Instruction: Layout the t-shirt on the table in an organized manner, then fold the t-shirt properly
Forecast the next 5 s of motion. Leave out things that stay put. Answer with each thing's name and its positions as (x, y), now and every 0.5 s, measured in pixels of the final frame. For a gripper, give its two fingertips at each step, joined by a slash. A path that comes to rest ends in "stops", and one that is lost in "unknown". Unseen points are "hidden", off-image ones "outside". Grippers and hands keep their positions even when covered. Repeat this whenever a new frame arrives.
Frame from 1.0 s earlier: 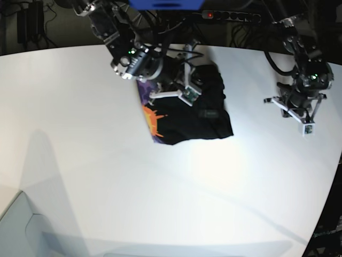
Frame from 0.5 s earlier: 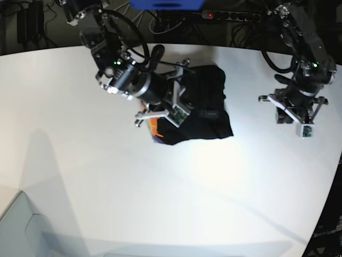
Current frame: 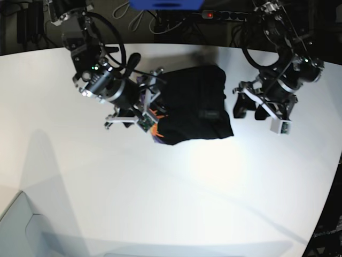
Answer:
black printed t-shirt: (185, 105) (185, 105) (185, 105) (184, 104) (174, 106) (157, 115) (131, 114) (130, 117) stops
robot's left gripper: (256, 120)/(239, 117) (251, 108)/(221, 105) (230, 106)/(203, 106) (223, 114)/(199, 115) (198, 118)/(195, 117) (164, 141)/(162, 137) (130, 130)/(130, 125) (124, 143)/(128, 121) (121, 180)/(122, 155) (171, 186)/(167, 172) (162, 152)/(162, 152)
robot's right gripper: (166, 111)/(156, 120) (147, 118)/(132, 129) (146, 109)/(131, 120) (141, 109)/(126, 120) (100, 125)/(84, 132) (71, 118)/(55, 122) (57, 114)/(40, 117) (59, 109)/(43, 112) (60, 108)/(44, 110) (80, 115)/(63, 119) (82, 122)/(65, 126)

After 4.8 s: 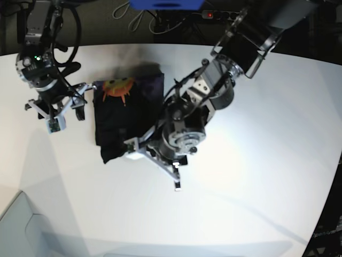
robot's left gripper: (165, 163)/(165, 163) (153, 141)/(153, 141) (144, 125)/(144, 125) (155, 138)/(155, 138) (161, 163)/(161, 163) (229, 170)/(228, 170) (271, 146)/(271, 146) (286, 122)/(286, 122) (283, 59)/(282, 59) (240, 12)/(240, 12) (236, 3)/(236, 3)
robot's right gripper: (83, 120)/(66, 124) (82, 123)/(66, 127) (81, 128)/(65, 131) (81, 128)/(65, 132) (81, 127)/(65, 130) (97, 118)/(96, 118) (111, 106)/(110, 106) (76, 120)/(76, 120) (36, 47)/(36, 47) (64, 7)/(63, 7) (101, 0)/(101, 0)

